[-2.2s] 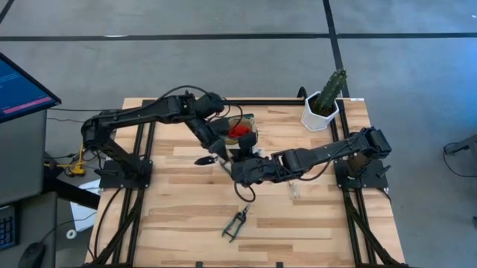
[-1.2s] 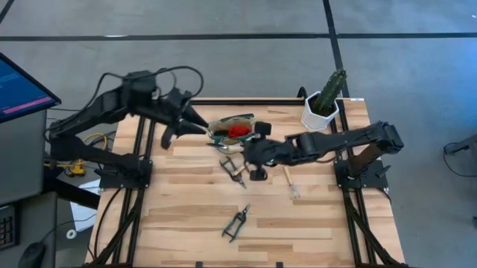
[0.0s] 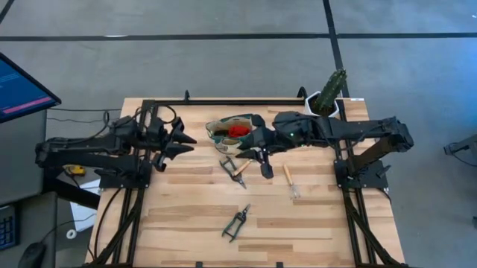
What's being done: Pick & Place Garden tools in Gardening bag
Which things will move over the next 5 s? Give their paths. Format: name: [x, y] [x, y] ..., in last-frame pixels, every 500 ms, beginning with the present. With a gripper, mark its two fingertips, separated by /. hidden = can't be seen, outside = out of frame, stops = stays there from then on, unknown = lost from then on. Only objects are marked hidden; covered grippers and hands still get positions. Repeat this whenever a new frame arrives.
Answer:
narrow trowel with wooden handle: [232, 150] [235, 147] [238, 144] [241, 143] [243, 142] stops
robot's left gripper: [197, 142]/[194, 147] [204, 143]/[202, 148] [201, 138]/[199, 144] [217, 133]/[214, 140] [230, 130]/[225, 142] [234, 131]/[229, 143] [240, 132]/[235, 144] [245, 132]/[241, 145] [247, 133]/[244, 141] [246, 137]/[246, 137] [246, 138]/[246, 138]
robot's right gripper: [236, 153]/[235, 150] [235, 155]/[235, 152] [249, 147]/[249, 144] [249, 151]/[249, 147] [250, 153]/[249, 150] stops

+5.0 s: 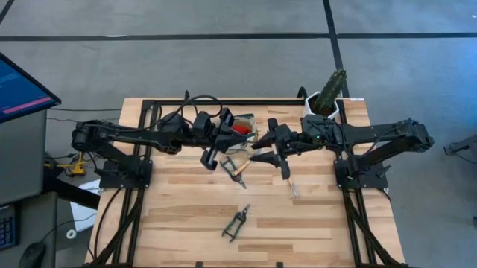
narrow trowel with wooden handle: [244, 144] [247, 148] [236, 136] [227, 137] [230, 138] [233, 138] [235, 138] [235, 136] [236, 135] [238, 139] [238, 139]
robot's left gripper: [246, 138]/[246, 138] [247, 138]/[247, 138] [239, 124]/[239, 124] [229, 130]/[229, 130] [237, 138]/[237, 138] [240, 134]/[240, 134] [239, 132]/[239, 132] [239, 125]/[239, 125] [240, 125]/[240, 125] [243, 134]/[243, 134] [240, 136]/[240, 136]
robot's right gripper: [250, 157]/[249, 148] [274, 149]/[271, 134] [272, 152]/[272, 149] [268, 149]/[268, 149] [268, 146]/[268, 146] stops

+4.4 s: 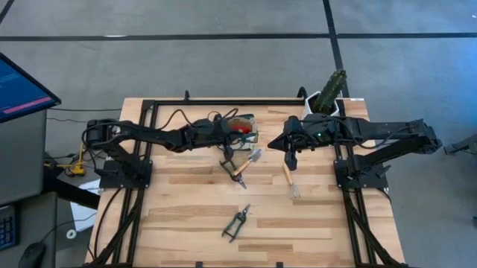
robot's left gripper: [243, 133]/[243, 133] [240, 136]/[240, 136] [241, 135]/[241, 136] [238, 124]/[239, 131] [222, 119]/[223, 124] [220, 131]/[220, 131] [220, 136]/[220, 136] stops
robot's right gripper: [268, 145]/[268, 145] [268, 145]/[268, 145] [268, 145]/[268, 145] [268, 146]/[268, 146] [268, 146]/[268, 146] [268, 149]/[268, 149] [269, 156]/[269, 156] [277, 162]/[277, 162] [289, 169]/[289, 169] [297, 177]/[297, 177] [298, 182]/[298, 182]

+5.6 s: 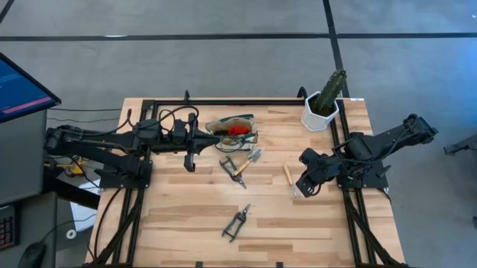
robot's right gripper: [299, 181]/[299, 181] [291, 184]/[291, 184] [279, 195]/[279, 195] [280, 205]/[280, 205] [289, 192]/[289, 192] [289, 186]/[295, 182] [291, 191]/[298, 186] [289, 193]/[297, 188] [289, 192]/[294, 189] stops

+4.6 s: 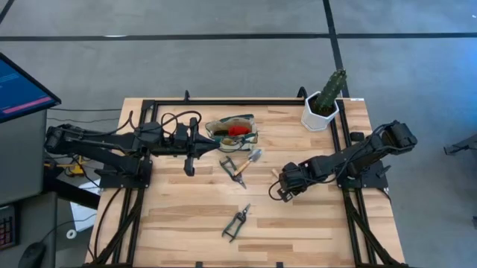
small rake with wooden handle: [285, 182] [285, 181] [282, 175] [279, 156] [276, 148] [272, 144] [266, 146] [259, 151] [253, 155] stops
robot's left gripper: [220, 145]/[220, 145] [220, 145]/[220, 145] [220, 145]/[220, 145] [223, 133]/[223, 133] [234, 142]/[234, 143] [233, 137]/[234, 140] [232, 144]/[231, 145] [236, 144]/[235, 142] [242, 156]/[243, 152] [243, 165]/[245, 161] [247, 163]/[248, 160]
robot's right gripper: [291, 191]/[291, 191] [290, 190]/[290, 190] [288, 184]/[288, 184] [285, 166]/[285, 166] [285, 155]/[285, 155] [279, 153]/[279, 153] [273, 150]/[273, 150] [267, 151]/[267, 151] [267, 148]/[267, 148] stops

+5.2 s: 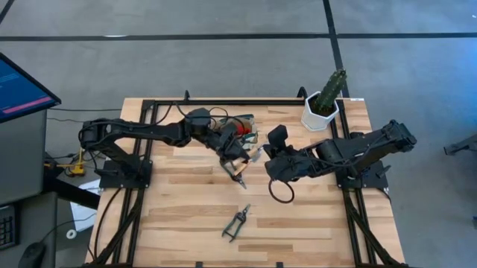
small rake with wooden handle: [254, 153] [254, 152] [254, 151] [254, 150] [255, 148] [255, 140] [254, 131] [252, 127] [248, 125] stops
robot's left gripper: [248, 162]/[249, 158] [251, 162]/[252, 160] [252, 160]/[252, 159] [252, 160]/[252, 159] [252, 158]/[252, 158] [252, 154]/[252, 154] [253, 149]/[252, 150] [248, 129]/[248, 131] stops
robot's right gripper: [264, 146]/[264, 146] [264, 146]/[264, 146] [264, 146]/[264, 146] [264, 145]/[264, 143] [265, 141]/[265, 136] [289, 133]/[292, 127] [314, 143]/[315, 138] [312, 138]/[313, 137] [305, 147]/[305, 147] [307, 137]/[307, 137] [296, 181]/[296, 181]

